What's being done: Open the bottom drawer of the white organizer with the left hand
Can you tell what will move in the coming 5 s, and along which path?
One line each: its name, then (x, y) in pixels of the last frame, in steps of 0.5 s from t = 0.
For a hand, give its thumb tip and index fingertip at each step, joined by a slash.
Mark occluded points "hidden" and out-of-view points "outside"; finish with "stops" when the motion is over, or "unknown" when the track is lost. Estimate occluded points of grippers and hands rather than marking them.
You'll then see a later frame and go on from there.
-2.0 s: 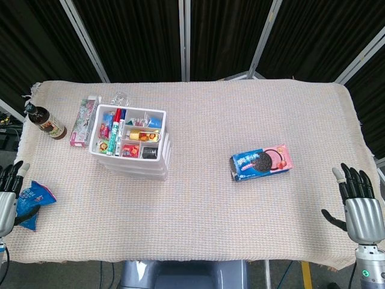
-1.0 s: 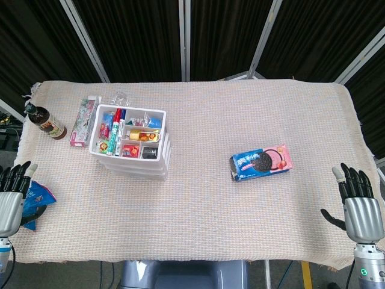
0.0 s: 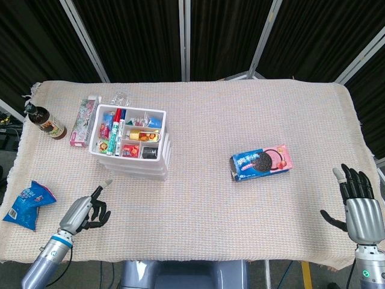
left robot hand: (109, 212)/(111, 181) (124, 204)/(124, 175) (134, 200)/(136, 173) (139, 198)/(140, 172) (141, 198)/(141, 171) (142, 198)/(143, 172) (140, 201)/(143, 176) (133, 206)/(138, 182) (117, 201)/(122, 179) (109, 194)/(114, 170) (110, 191)/(116, 175)

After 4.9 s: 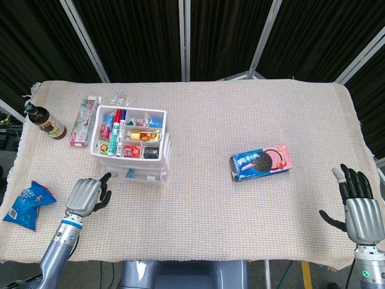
clear plastic bottom drawer: (134, 164) (134, 165) (132, 172) (131, 181) stops
small white die: hidden hidden (132, 176) (130, 184) (130, 186) (131, 186) (131, 186) (131, 186) hidden hidden hidden
blue binder clip: (131, 173) (131, 175) (131, 184) (128, 193) (128, 194) (128, 194) (128, 194) (128, 194) (128, 194) hidden hidden
left robot hand: (110, 191)/(116, 175) (111, 192)/(117, 177) (111, 201)/(117, 188) (107, 208)/(114, 197) (106, 209)/(113, 194) (103, 208)/(109, 181) (111, 197)/(120, 179) (122, 192)/(131, 182) (129, 190)/(137, 182) stops

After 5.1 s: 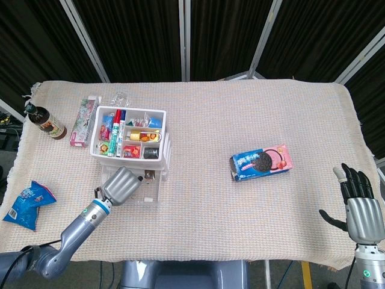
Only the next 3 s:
small white die: hidden hidden hidden hidden (89, 186) (88, 192) (96, 197)
left robot hand: (131, 189)/(137, 184) (131, 188)/(135, 184) (129, 187)/(135, 182) (114, 187)/(120, 181) (85, 189)/(91, 184) (81, 194)/(87, 185) (85, 196)/(91, 182)

